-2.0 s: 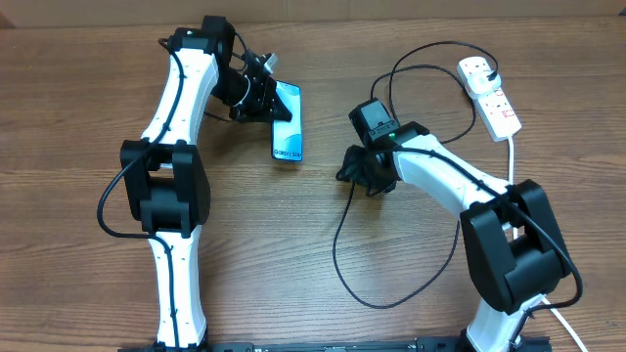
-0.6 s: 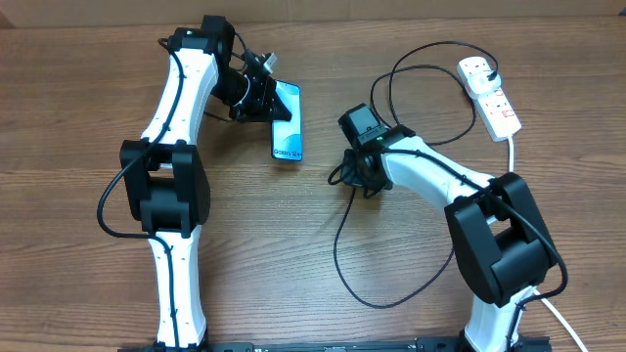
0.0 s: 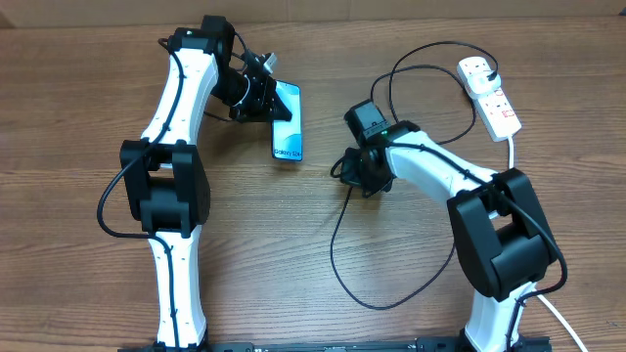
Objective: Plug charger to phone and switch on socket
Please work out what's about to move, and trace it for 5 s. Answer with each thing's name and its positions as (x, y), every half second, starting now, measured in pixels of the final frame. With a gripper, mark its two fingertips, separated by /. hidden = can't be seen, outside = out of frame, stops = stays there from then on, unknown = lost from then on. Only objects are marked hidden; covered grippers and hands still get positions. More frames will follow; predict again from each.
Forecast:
blue-screen smartphone: (287, 121) (301, 94) (300, 90) (301, 87) (304, 86) (304, 86) (305, 86) (305, 86) stops
black charger cable plug: (353, 178) (333, 160) (317, 158) (311, 152) (314, 143) (314, 141) stops
robot's left gripper: (288, 118)/(288, 118) (302, 87)/(302, 87) (300, 81)/(300, 81) (300, 81)/(300, 81) (305, 79)/(305, 79) (305, 80)/(305, 80) (305, 80)/(305, 80) (307, 81)/(307, 81) stops
robot's right gripper: (355, 181)/(355, 181) (332, 164)/(332, 164) (310, 170)/(310, 170) (319, 154)/(319, 154) (315, 150)/(315, 150) (315, 145)/(315, 145) (321, 141)/(321, 141) (320, 142)/(320, 142) stops

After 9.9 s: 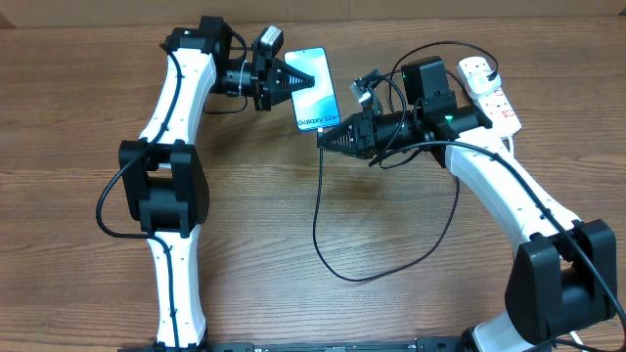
blue-screen smartphone: (312, 89) (312, 89) (309, 86) (307, 93) (304, 94) (300, 93) (296, 95) (288, 105) (281, 114) (309, 130) (311, 132)
black charger cable plug: (321, 137) (321, 137) (317, 135) (316, 138) (316, 138) (318, 137) (316, 139) (306, 150) (296, 161) (314, 179) (318, 178)
robot's left gripper: (314, 83)/(314, 83) (314, 83)/(314, 83) (312, 81)/(312, 81) (309, 87)/(309, 87) (306, 91)/(306, 91) (302, 90)/(302, 90) (302, 90)/(302, 90) (303, 100)/(303, 100) (282, 118)/(282, 118) (308, 132)/(308, 132) (310, 134)/(310, 134)
robot's right gripper: (322, 144)/(322, 144) (322, 143)/(322, 143) (318, 140)/(318, 140) (317, 140)/(317, 140) (317, 140)/(318, 141) (318, 133)/(318, 133) (319, 129)/(319, 129) (313, 117)/(324, 130) (336, 128)/(365, 147) (347, 131)/(380, 148) (360, 135)/(397, 153)

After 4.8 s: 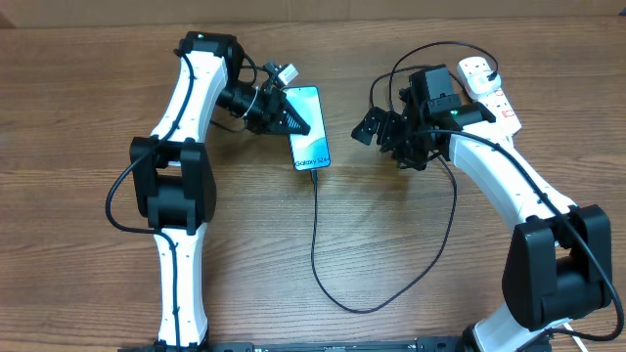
blue-screen smartphone: (307, 128) (316, 139) (320, 143) (319, 144) (314, 148) stops
black charger cable plug: (314, 176) (323, 182) (326, 183) (326, 182) (322, 187) stops
robot's left gripper: (308, 131)/(308, 131) (319, 135)/(319, 135) (320, 143)/(320, 143) (314, 146)/(319, 143) (297, 152)/(320, 142) (246, 120)/(280, 114) (214, 79)/(266, 76) stops
robot's right gripper: (357, 135)/(393, 153) (361, 135)/(398, 153) (361, 135)/(398, 153) (361, 135)/(398, 153) (361, 137)/(398, 155) (377, 142)/(418, 158) (504, 45)/(547, 68) (519, 72)/(567, 85) (514, 85)/(558, 100) (503, 89)/(545, 103) (501, 90)/(543, 105)

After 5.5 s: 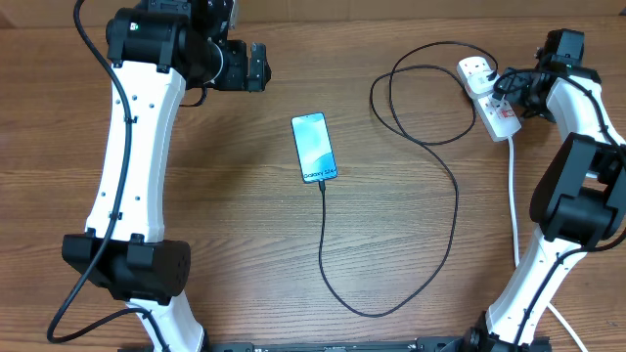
robot's right gripper: (500, 91)/(541, 106) (498, 93)/(538, 109) (500, 93)/(536, 113) (502, 89)/(539, 110) (503, 91)/(540, 110) (500, 90)/(539, 108) (499, 91)/(537, 109) (496, 92)/(534, 110) (499, 91)/(536, 112) (558, 72)/(605, 109) (534, 141)/(585, 176)

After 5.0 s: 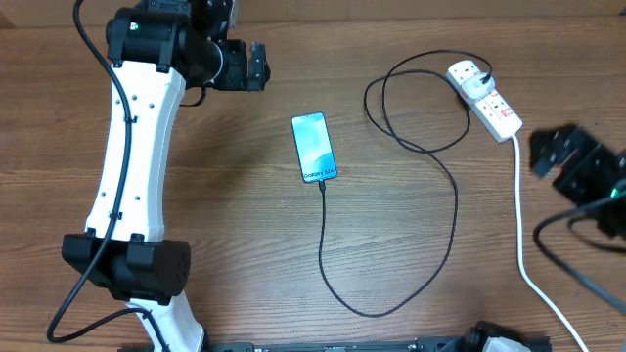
robot's right gripper: (534, 141)/(585, 176) (501, 212)/(550, 244) (498, 211)/(545, 243) (498, 211)/(546, 243) (497, 213)/(546, 242) (476, 235)/(528, 240) (451, 234)/(500, 227) (445, 219)/(493, 210) (442, 205)/(490, 193) (445, 197)/(495, 185) (446, 194)/(497, 184)

